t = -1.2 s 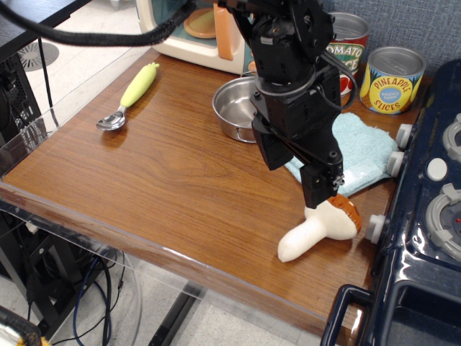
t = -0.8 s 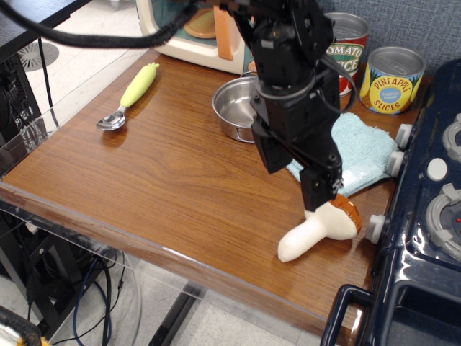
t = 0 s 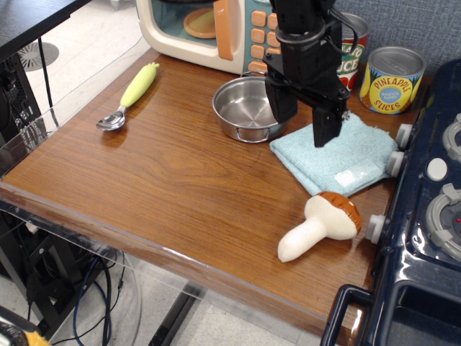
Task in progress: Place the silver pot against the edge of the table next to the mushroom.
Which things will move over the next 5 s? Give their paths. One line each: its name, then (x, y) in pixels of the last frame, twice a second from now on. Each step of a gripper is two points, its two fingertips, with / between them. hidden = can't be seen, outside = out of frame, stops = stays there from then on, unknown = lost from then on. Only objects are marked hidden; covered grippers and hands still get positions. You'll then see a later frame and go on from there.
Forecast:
silver pot: (254, 108) (254, 108) (252, 108) (243, 103) (231, 95) (218, 95) (198, 127) (210, 197) (214, 205) stops
black robot gripper: (285, 120)/(323, 144) (269, 112)/(305, 135) (265, 118)/(289, 135) (263, 117)/(274, 128) (253, 107)/(263, 118) (242, 106)/(251, 117) (225, 141)/(236, 154) (234, 218)/(244, 231) (234, 225)/(249, 243) (230, 215)/(255, 247) (225, 206)/(261, 252)

